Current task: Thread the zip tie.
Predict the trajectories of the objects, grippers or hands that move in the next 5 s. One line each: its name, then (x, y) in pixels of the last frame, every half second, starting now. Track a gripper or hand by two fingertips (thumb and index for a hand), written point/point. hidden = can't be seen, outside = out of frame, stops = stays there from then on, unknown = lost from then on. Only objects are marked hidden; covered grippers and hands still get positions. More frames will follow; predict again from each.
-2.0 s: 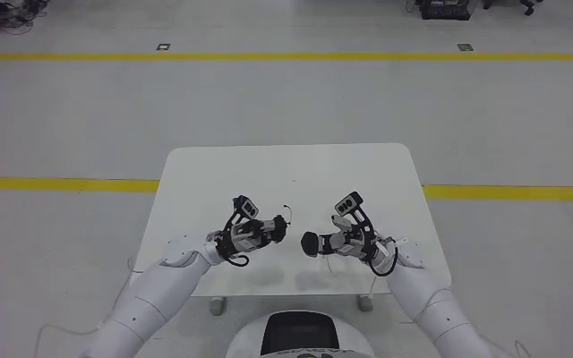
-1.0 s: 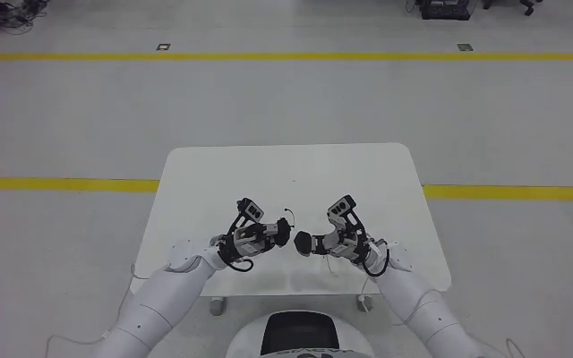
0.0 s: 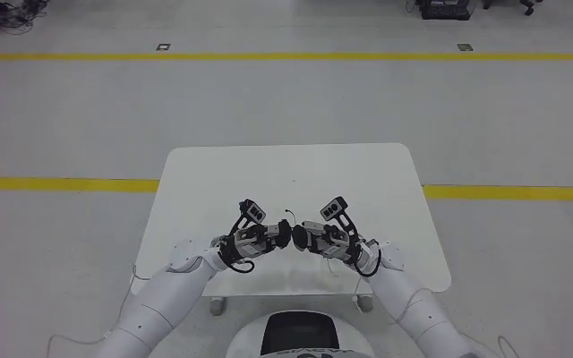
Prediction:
robot's right gripper: (305, 222)/(292, 233) (303, 224)/(292, 233) (300, 226)/(292, 232) (298, 225)/(293, 229) (298, 225)/(294, 228) (296, 228)/(296, 228) (299, 229)/(298, 229) (299, 231)/(299, 231) (298, 232)/(298, 233) stops

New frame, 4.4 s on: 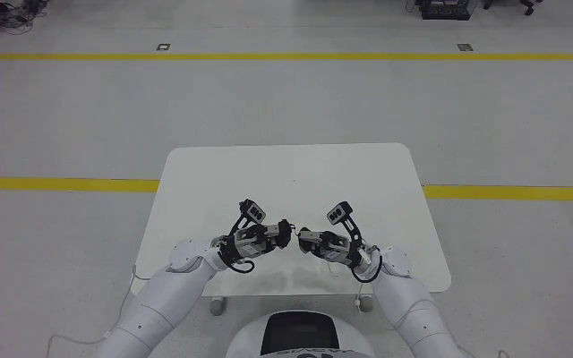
black zip tie: (293, 227) (293, 228) (293, 228) (293, 228) (293, 229) (292, 229) (292, 230) (292, 230) (291, 228) (285, 225) (271, 219)
robot's left gripper: (291, 228)/(290, 228) (291, 228)/(290, 228) (291, 228)/(290, 228) (291, 228)/(290, 228) (291, 228)/(290, 228) (291, 228)/(290, 228) (291, 228)/(290, 228) (291, 228)/(290, 228) (291, 227)/(291, 227) (287, 225)/(286, 225) (278, 219)/(278, 218)
robot's right gripper: (298, 234)/(298, 234) (298, 235)/(298, 236) (298, 236)/(298, 236) (297, 235)/(296, 235) (296, 237)/(296, 237) (295, 238)/(295, 238) (294, 240)/(293, 240) (293, 242)/(292, 242) (297, 235)/(292, 250) (324, 219)/(316, 234) (337, 209)/(326, 224)

